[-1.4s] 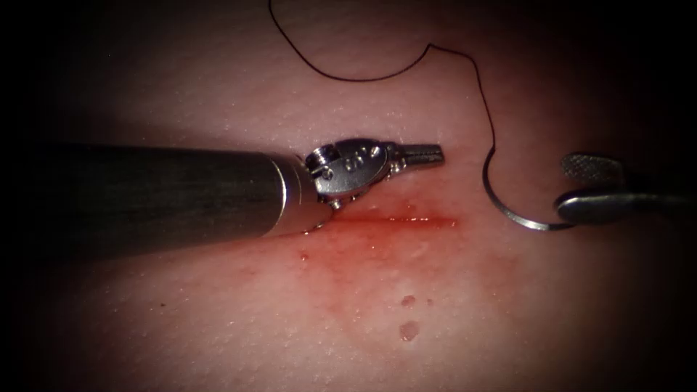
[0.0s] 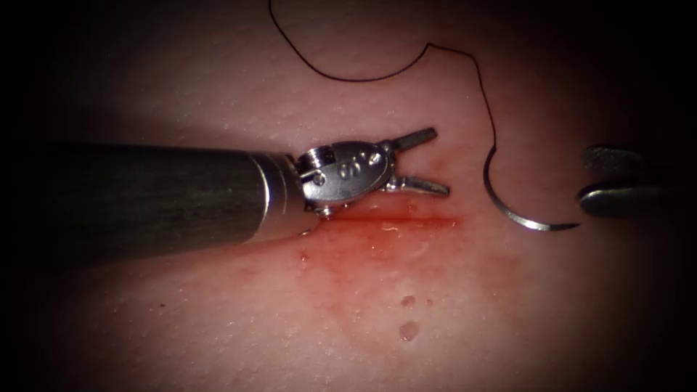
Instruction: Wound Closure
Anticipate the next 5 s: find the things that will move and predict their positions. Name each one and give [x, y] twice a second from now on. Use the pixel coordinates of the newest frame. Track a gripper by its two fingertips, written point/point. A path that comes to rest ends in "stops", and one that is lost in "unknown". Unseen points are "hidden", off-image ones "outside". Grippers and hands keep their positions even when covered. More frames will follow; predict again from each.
curved suture needle: [514, 203] [514, 203] [514, 203] [514, 203] [513, 205] [510, 207] [500, 199] [457, 190] [412, 179] [367, 196] [351, 196]
black suture thread: [394, 65] [394, 65] [394, 65] [394, 65] [394, 65] [390, 64] [377, 59] [349, 49] [321, 39] [294, 46] [283, 46]
left gripper: [436, 133]/[449, 192] [470, 145]/[471, 210] [505, 157]/[493, 228] [536, 171]/[515, 242] [542, 207]/[529, 246] [536, 225]/[526, 253] [527, 226]/[521, 244] [485, 213]/[477, 233] [442, 208]/[433, 227] [394, 237]/[383, 256] [379, 242]/[369, 262]
right gripper: [578, 199]/[583, 158] [591, 197]/[595, 155] [604, 194]/[607, 153] [615, 193]/[619, 151] [619, 193]/[622, 151] [613, 188]/[616, 149] [619, 188]/[622, 149] [609, 185]/[612, 145] [574, 183]/[579, 144] [516, 188]/[520, 150] [484, 183]/[488, 150]

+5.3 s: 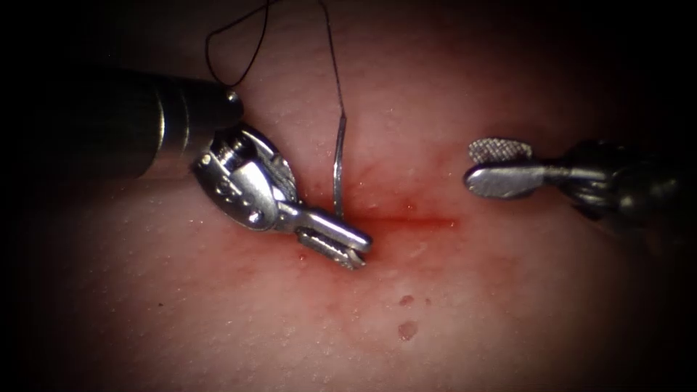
curved suture needle: [342, 196] [338, 206] [337, 215] [342, 220] [344, 223] [348, 222] [364, 209] [393, 181] [392, 177] [391, 174] [390, 171]
black suture thread: [277, 46] [282, 46] [288, 47] [293, 46] [295, 46] [293, 47] [289, 44] [332, 36] [345, 38] [358, 40] [370, 42]
left gripper: [369, 245]/[360, 266] [362, 261]/[351, 281] [361, 272]/[348, 293] [367, 276]/[355, 297] [370, 278]/[358, 300] [374, 274]/[360, 301] [379, 239]/[357, 298] [333, 215]/[307, 309] [326, 221]/[309, 289] [319, 228]/[310, 269] [311, 235]/[311, 248]
right gripper: [465, 181]/[469, 150] [413, 184]/[420, 158] [369, 189]/[380, 165] [337, 197]/[354, 171] [316, 199]/[329, 177] [312, 193]/[320, 184] [329, 177]/[336, 170] [360, 145]/[367, 139] [359, 136]/[364, 126] [357, 128]/[360, 113] [355, 120]/[357, 99]

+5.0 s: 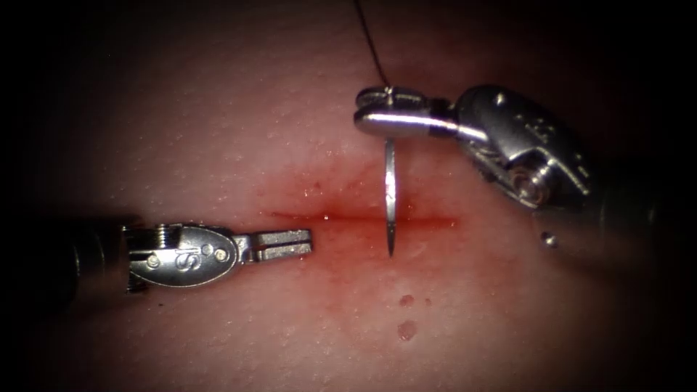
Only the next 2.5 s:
curved suture needle: [390, 171] [384, 161] [377, 142] [368, 107] [356, 78] [348, 70]
black suture thread: [370, 42] [351, 40] [323, 42] [298, 46] [289, 46] [278, 51]
left gripper: [311, 235]/[311, 248] [317, 237]/[318, 249] [322, 239]/[323, 251] [328, 244]/[328, 256] [333, 250]/[333, 260] [334, 252]/[334, 262]
right gripper: [355, 120]/[357, 99] [348, 114]/[349, 90] [341, 104]/[342, 77] [333, 79]/[334, 50] [320, 51]/[321, 23] [313, 45]/[314, 17]

